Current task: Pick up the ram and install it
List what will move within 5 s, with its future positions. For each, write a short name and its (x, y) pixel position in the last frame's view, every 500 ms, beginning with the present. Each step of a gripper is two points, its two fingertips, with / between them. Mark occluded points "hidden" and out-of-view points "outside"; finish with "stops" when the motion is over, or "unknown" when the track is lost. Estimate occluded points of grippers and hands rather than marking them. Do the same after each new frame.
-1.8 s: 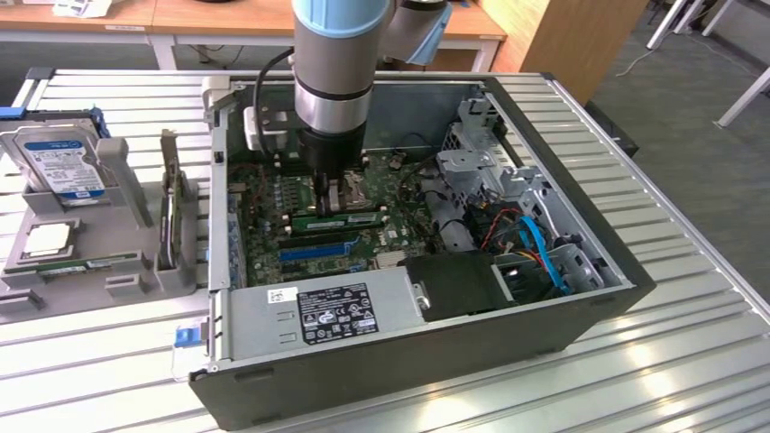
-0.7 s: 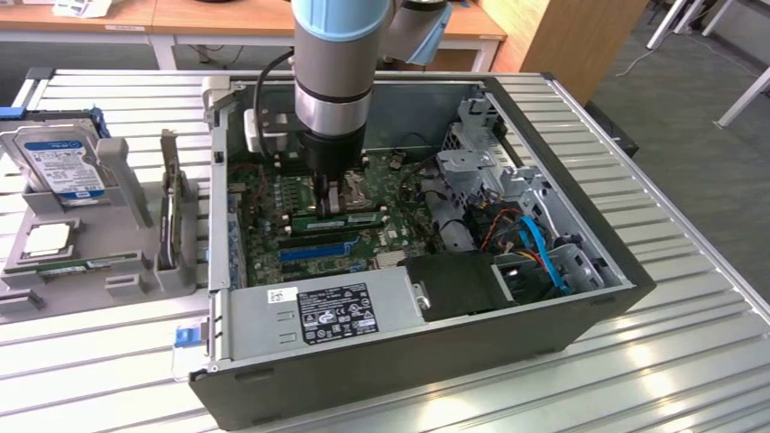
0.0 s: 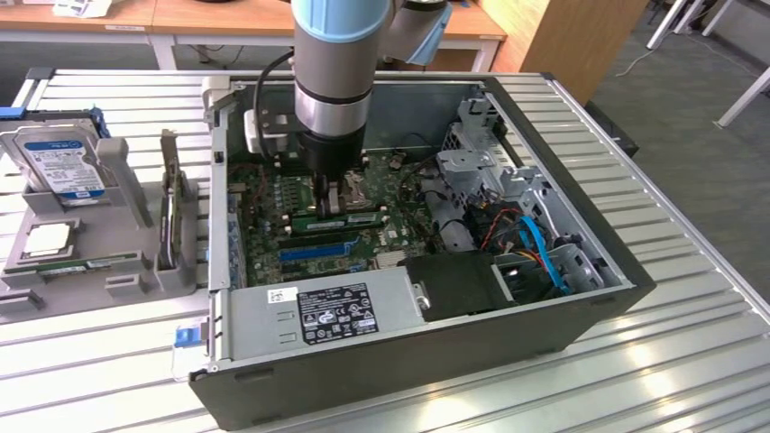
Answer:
gripper: (322, 218)/(322, 218) (322, 219)/(322, 219) (322, 219)/(322, 219) (322, 219)/(322, 219) (322, 220)/(322, 220) (322, 220)/(322, 220) (322, 220)/(322, 220) (323, 208)/(323, 208) (323, 202)/(323, 202) (323, 195)/(323, 195) (323, 187)/(323, 188)

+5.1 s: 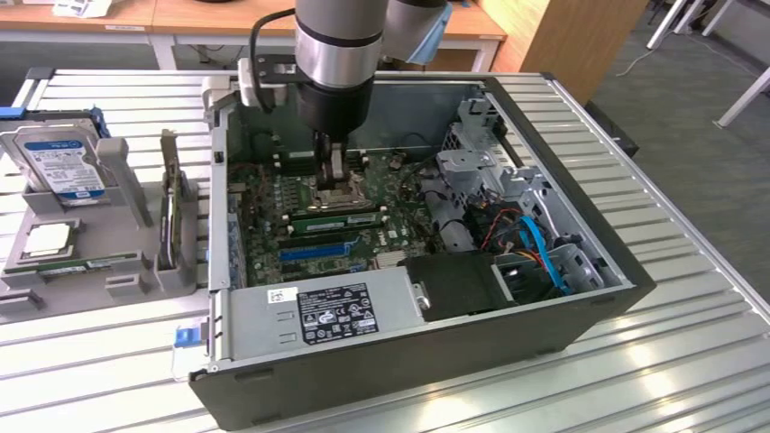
gripper: (323, 187)/(323, 187) (323, 183)/(323, 183) (323, 181)/(323, 181) (323, 181)/(323, 181) (326, 181)/(326, 181) (331, 180)/(331, 181) (337, 180)/(337, 180) (344, 180)/(344, 180) (350, 179)/(350, 179) (356, 179)/(356, 179) (361, 178)/(361, 178)

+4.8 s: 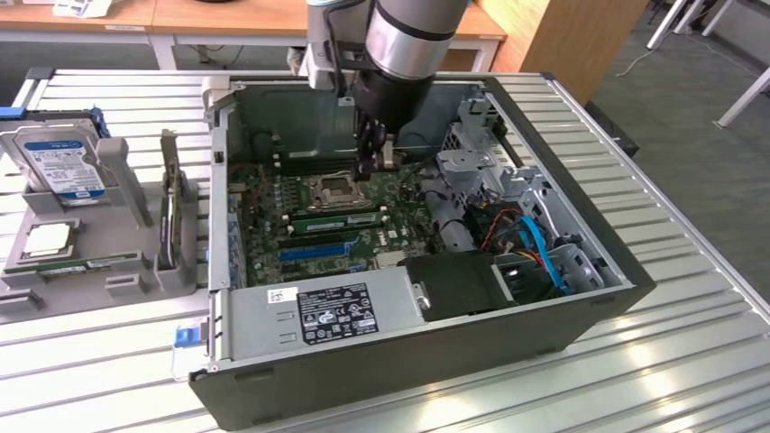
gripper: (359, 178)/(359, 178) (364, 178)/(364, 178) (364, 178)/(364, 178) (366, 178)/(366, 178) (366, 178)/(366, 179) (369, 178)/(369, 179) (372, 178)/(372, 179) (378, 178)/(378, 178) (380, 178)/(380, 178) (379, 181)/(379, 181) (378, 186)/(378, 186)

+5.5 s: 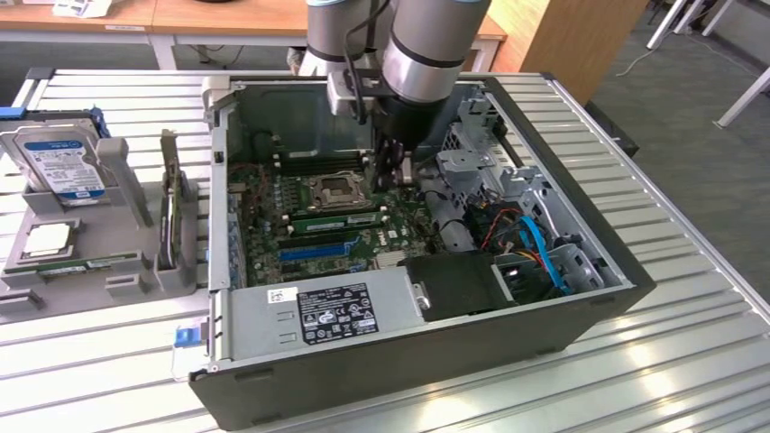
gripper: (377, 190)/(377, 190) (376, 195)/(377, 195) (376, 197)/(376, 198) (379, 197)/(379, 197) (381, 197)/(381, 197) (380, 200)/(381, 200) (380, 203)/(380, 203) (379, 207)/(379, 207) stops

